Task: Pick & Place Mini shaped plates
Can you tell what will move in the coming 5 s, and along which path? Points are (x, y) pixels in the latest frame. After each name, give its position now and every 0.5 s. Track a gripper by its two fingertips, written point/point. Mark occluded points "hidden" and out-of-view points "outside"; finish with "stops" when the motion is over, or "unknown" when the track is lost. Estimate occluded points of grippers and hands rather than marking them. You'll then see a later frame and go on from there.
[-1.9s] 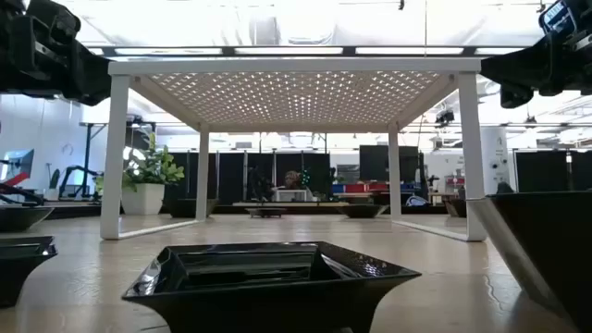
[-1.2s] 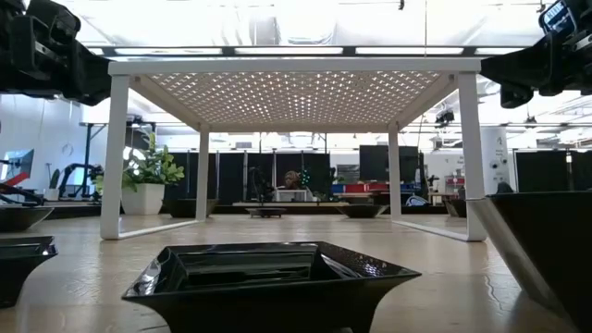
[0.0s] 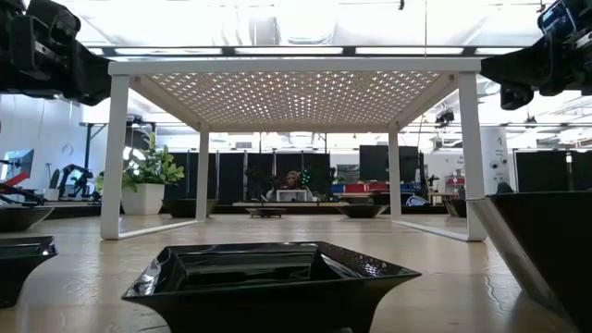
robot's right gripper: (476, 67)/(476, 67) (476, 64)/(476, 64) (484, 17)/(484, 17) (476, 10)/(476, 10) (456, 18)/(456, 18) (434, 39)/(435, 39) (445, 93)/(445, 93) (443, 125)/(445, 125) (435, 148)/(443, 147) (441, 173)/(446, 172) (438, 188)/(443, 186)

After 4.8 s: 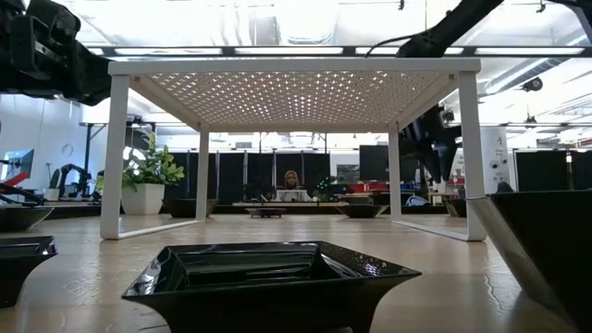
black round mini plate: (463, 208) (463, 208) (463, 208) (463, 208) (463, 208) (460, 206) (446, 182) (422, 122) (396, 67) (375, 57) (373, 74)
robot's right gripper: (440, 182)/(446, 180) (446, 194)/(452, 192) (447, 197)/(452, 195) (433, 196)/(440, 195) (442, 200)/(447, 198) (448, 208)/(449, 207) (440, 180)/(440, 180) (416, 124)/(416, 124) (393, 84)/(393, 84) (401, 62)/(401, 62) (400, 81)/(400, 81)

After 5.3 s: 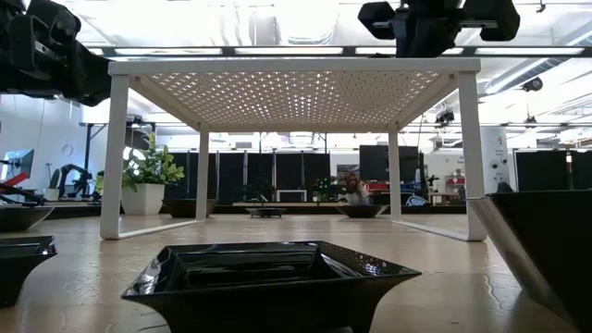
black round mini plate: (372, 84) (364, 91) (363, 92) stops
robot's left gripper: (143, 81)/(143, 81) (143, 81)/(143, 81) (144, 81)/(143, 81) (144, 81)/(144, 81) (143, 81)/(143, 81) (143, 80)/(143, 80) (143, 68)/(143, 68) (143, 48)/(143, 48) (144, 63)/(144, 63) (106, 84)/(106, 84) (94, 104)/(94, 104)
robot's right gripper: (400, 83)/(400, 83) (397, 92)/(397, 92) (396, 90)/(396, 90) (394, 90)/(394, 90) (395, 91)/(390, 90) (391, 82)/(382, 81) (374, 47)/(367, 47) (368, 22)/(364, 23) outside outside outside

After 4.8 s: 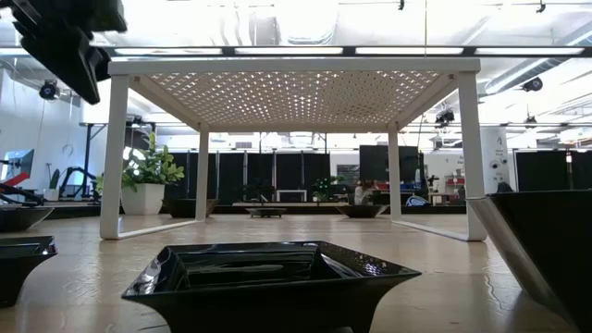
black round mini plate: (14, 218) (14, 218) (14, 218) (14, 218) (14, 218) (14, 218) (16, 218) (20, 212) (44, 173) (102, 95) (178, 85)
robot's left gripper: (95, 97)/(95, 97) (91, 117)/(91, 113) (70, 137)/(76, 134) (47, 182)/(55, 180) (50, 190)/(58, 189) (34, 206)/(42, 206) (25, 214)/(32, 214) (19, 215)/(19, 215) (40, 159)/(40, 159) (112, 81)/(112, 81) (182, 55)/(182, 55)

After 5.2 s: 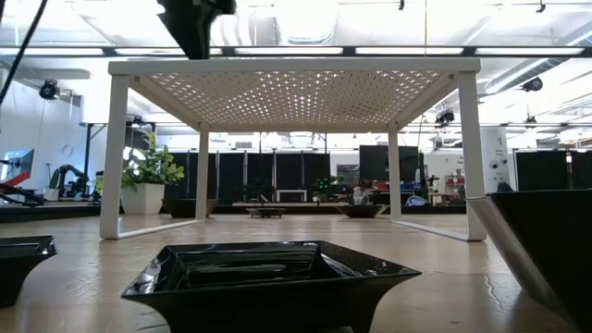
black round mini plate: (214, 80) (234, 92) (236, 93) stops
robot's left gripper: (201, 69)/(201, 69) (219, 88)/(219, 88) (219, 90)/(219, 90) (223, 89)/(221, 90) (232, 79)/(228, 81) (238, 39)/(234, 39) outside outside (12, 118)/(7, 107) outside (11, 219)/(6, 212)

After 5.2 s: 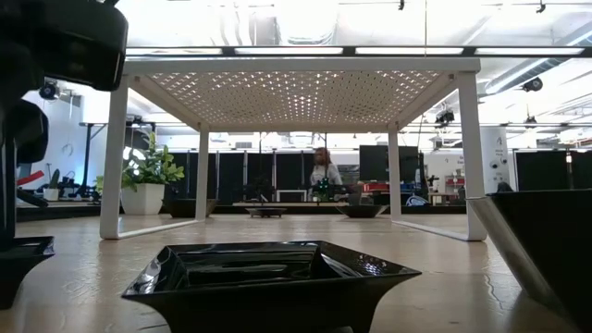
black square mini plate: (9, 269) (9, 269) (7, 270) (7, 270) (4, 226) (3, 161) hidden (261, 45) (274, 59) (286, 69) (290, 70)
robot's left gripper: (10, 223)/(5, 216) (7, 222)/(1, 212) outside outside outside (39, 42)/(39, 42) outside (263, 47)/(263, 47) (276, 63)/(276, 63) (281, 69)/(283, 65) (285, 19)/(286, 14)

